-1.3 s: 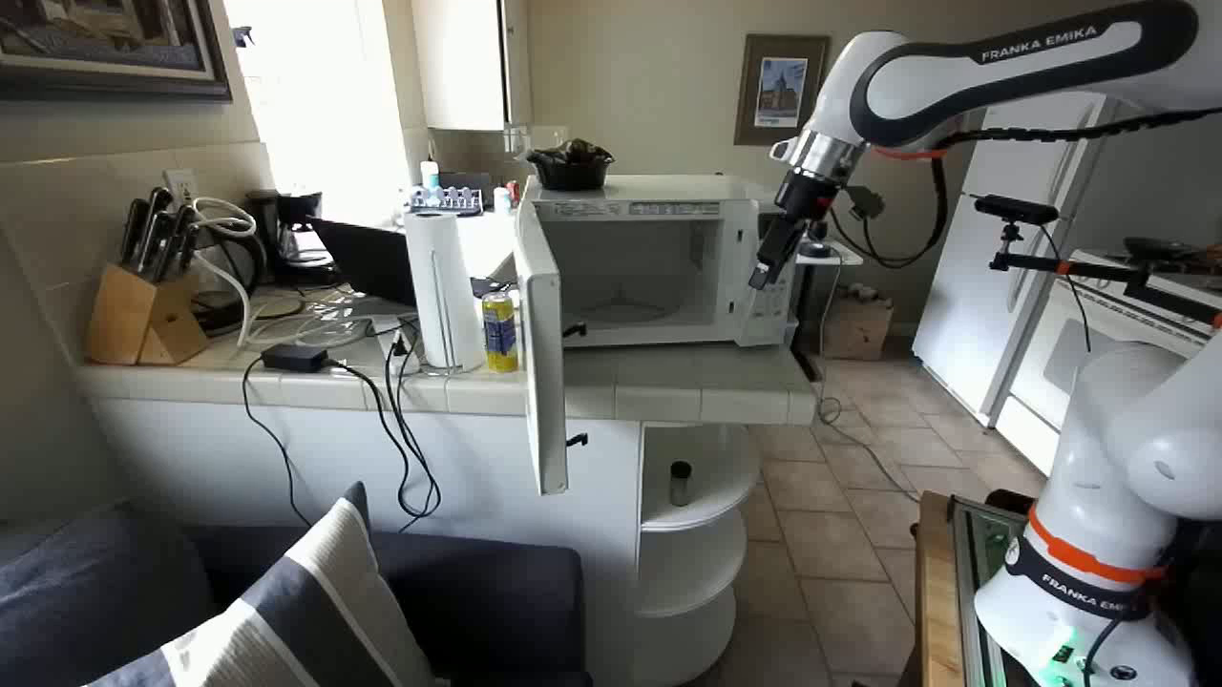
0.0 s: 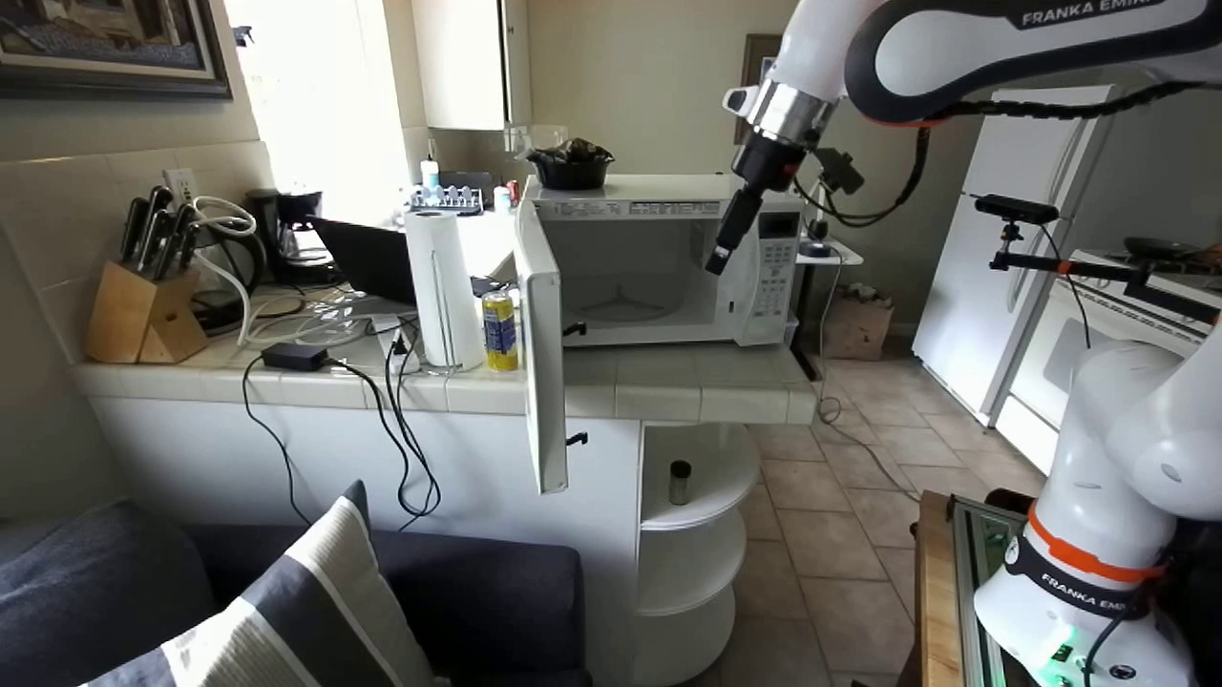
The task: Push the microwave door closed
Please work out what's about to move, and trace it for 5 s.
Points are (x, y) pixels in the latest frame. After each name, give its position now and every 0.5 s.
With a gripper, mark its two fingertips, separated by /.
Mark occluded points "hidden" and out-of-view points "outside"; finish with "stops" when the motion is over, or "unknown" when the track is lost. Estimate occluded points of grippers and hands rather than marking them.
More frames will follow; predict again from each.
white microwave door: (537, 322) (537, 322) (537, 322) (537, 322) (537, 322) (537, 322) (553, 322) (583, 317) (610, 309) (631, 298) (646, 287)
gripper: (722, 254)/(713, 273) (649, 217)/(640, 245) (566, 219)/(562, 231) (515, 239)/(515, 239) (498, 259)/(498, 260) (502, 270)/(502, 271) (531, 281)/(531, 282) (599, 276)/(599, 277) (640, 259)/(640, 259) (671, 260)/(671, 260) (696, 236)/(696, 236)

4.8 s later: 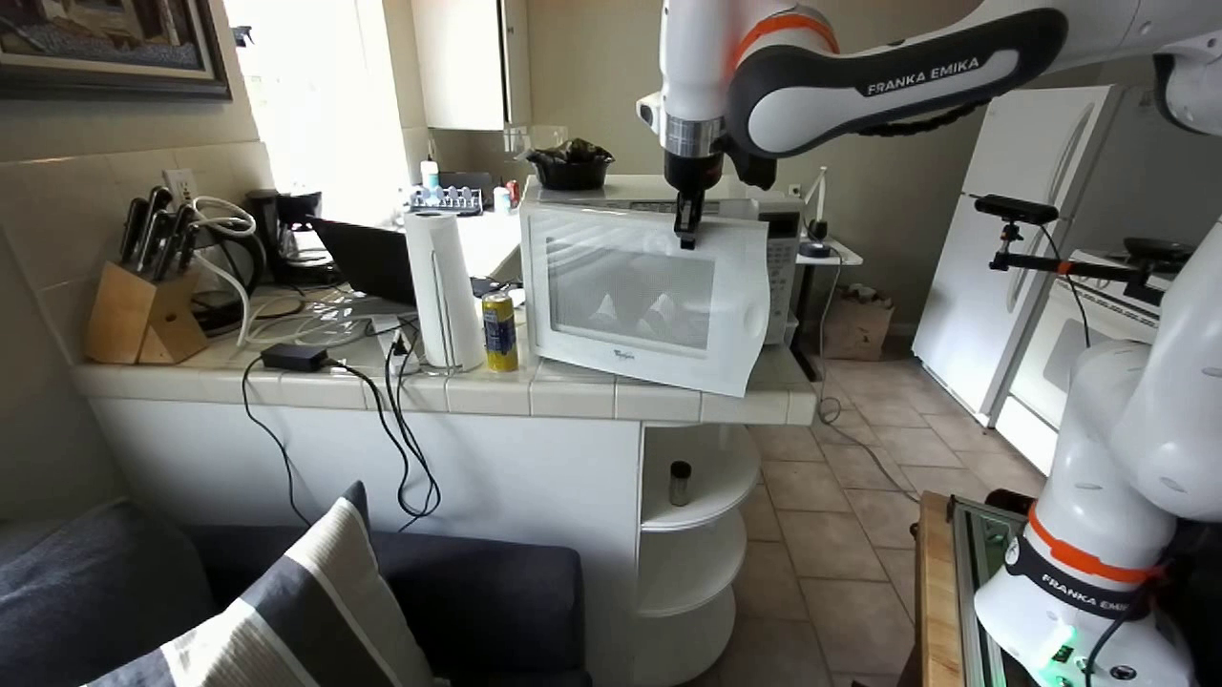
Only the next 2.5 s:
gripper: (688, 245)/(687, 245) (707, 241)/(707, 241) (716, 245)/(716, 245) (731, 275)/(731, 276) (770, 273)/(769, 274) (803, 237)/(789, 243)

